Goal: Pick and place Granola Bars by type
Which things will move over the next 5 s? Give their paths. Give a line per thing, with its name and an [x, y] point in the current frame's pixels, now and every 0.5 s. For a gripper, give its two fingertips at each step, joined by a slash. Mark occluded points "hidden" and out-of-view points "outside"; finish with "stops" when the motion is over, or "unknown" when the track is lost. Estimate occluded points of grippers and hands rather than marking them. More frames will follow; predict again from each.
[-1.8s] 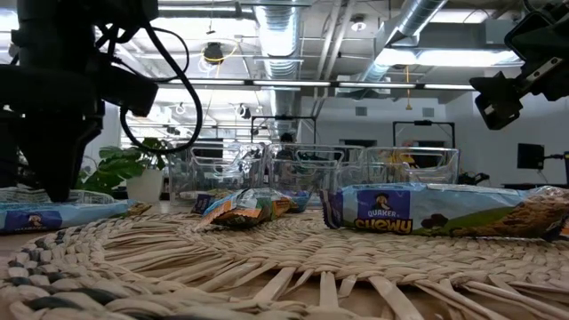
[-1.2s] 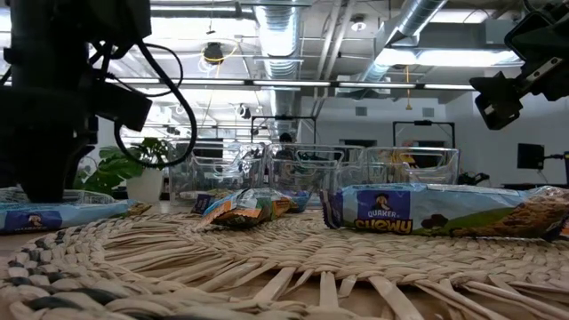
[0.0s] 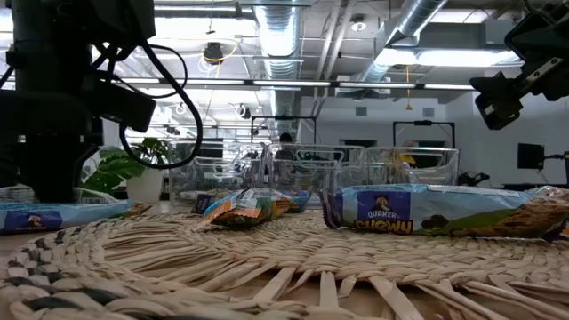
green and silver granola bar: [52, 198] [130, 165] [198, 116] [266, 68] [293, 106] [309, 126] [308, 167] [308, 192] stops
robot's left gripper: [65, 219]/[63, 221] [159, 166]/[160, 167] [254, 53]/[258, 52] [277, 62]/[282, 62] [317, 104]/[320, 104] [315, 125]/[318, 125] [312, 127]/[321, 128] [309, 122]/[315, 122] [257, 112]/[261, 105] [146, 163]/[147, 150] [65, 165]/[65, 151]

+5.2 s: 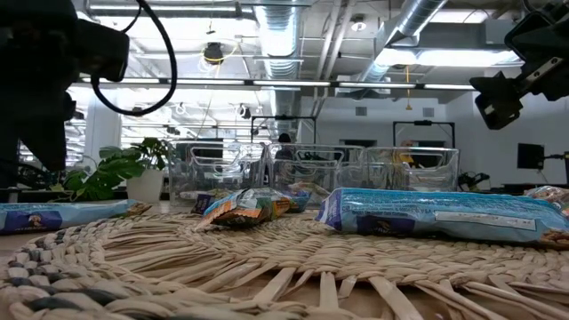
blue Quaker Chewy bar: [60, 216] [60, 216] [60, 216] [60, 215] [64, 213] [152, 116] [260, 9] [300, 18] [357, 73] [377, 108] [384, 116]
robot's left gripper: [59, 170]/[58, 159] [49, 185]/[46, 179] [38, 198]/[32, 194] [39, 221]/[31, 221] [45, 219]/[40, 220] [96, 179]/[94, 177] [277, 7]/[279, 2] [306, 25]/[308, 22] [360, 76]/[362, 75] [376, 115]/[377, 116] [380, 123]/[382, 125]

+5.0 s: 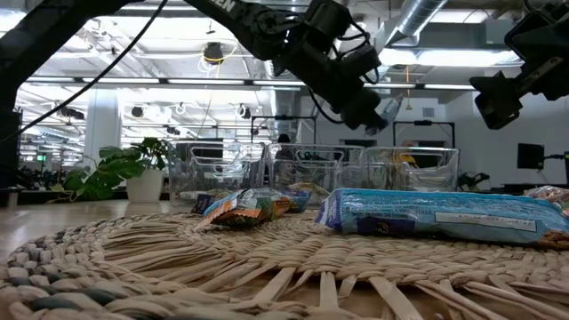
blue Quaker Chewy bar: [252, 203] [252, 203] [252, 203] [252, 203] [252, 203] [252, 203] [252, 203] [254, 203] [259, 197] [332, 116] [388, 56]
blue Quaker Chewy bar: [445, 215] [445, 215] [445, 215] [445, 215] [445, 215] [445, 215] [443, 215] [435, 216] [429, 217] stops
woven straw placemat: [320, 260] [320, 260] [320, 260] [320, 260] [320, 260] [320, 260] [319, 259] [313, 258] [308, 257] stops
robot's left gripper: [380, 123]/[382, 125] [380, 114]/[389, 121] [402, 94]/[412, 100] [423, 66]/[431, 70] [357, 118]/[363, 119] [270, 152]/[280, 155] [239, 190]/[247, 197] [234, 211]/[241, 218] [240, 212]/[241, 214] [317, 141]/[319, 141] [397, 42]/[402, 42]

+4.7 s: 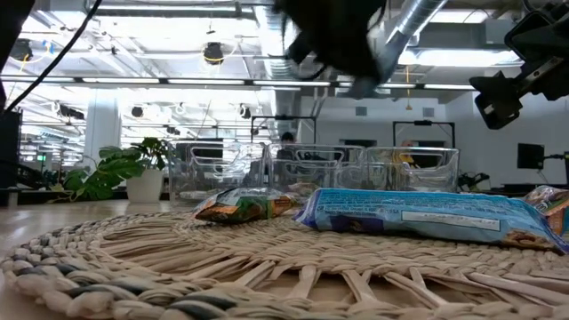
blue Quaker Chewy bar: [378, 65] [394, 49] [397, 92] hidden hidden hidden hidden hidden hidden hidden hidden
robot's left gripper: [372, 84]/[376, 83] [396, 51]/[400, 51] [393, 109]/[395, 110] [387, 123]/[394, 125] [388, 129]/[399, 132] [380, 107]/[390, 111] [280, 143]/[289, 138] [226, 147]/[242, 137] [232, 174]/[256, 164] [231, 193]/[256, 186] [236, 204]/[261, 199]

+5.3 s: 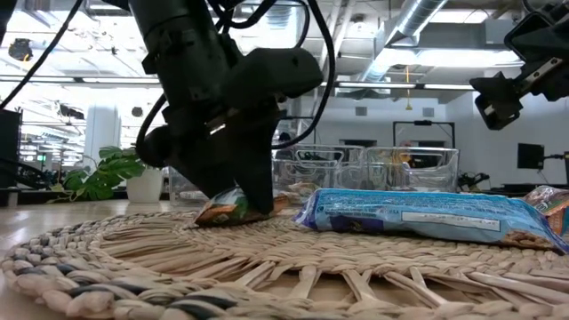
orange and teal granola bar: [242, 207] [244, 205] [301, 148] [318, 117] [310, 116] [309, 140] [319, 196] stops
robot's left gripper: [239, 217]/[264, 213] [248, 214]/[261, 212] [316, 168]/[323, 165] [324, 105]/[328, 105] [309, 117]/[312, 118] [308, 125]/[316, 128] [316, 116]/[330, 120] [359, 79]/[366, 77] [340, 108]/[350, 89] [352, 99]/[337, 99] [369, 156]/[356, 164]

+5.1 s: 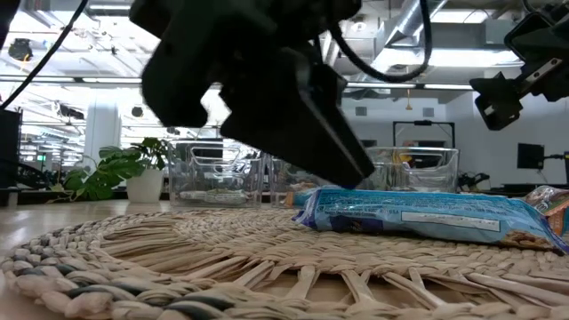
blue Quaker Chewy bar: [427, 217] [427, 216] [431, 218] [432, 151] [433, 84] [428, 56] [417, 86] [405, 116] [400, 140] [399, 161] [398, 182]
robot's left gripper: [372, 168]/[359, 178] [384, 164]/[376, 166] [381, 192]/[378, 207] [376, 210]/[372, 221] [418, 158]/[420, 159] [385, 54]/[388, 53] [374, 87]/[376, 86] [399, 121]/[401, 122] [380, 130]/[391, 134] [387, 109]/[398, 113] [381, 128]/[398, 121]

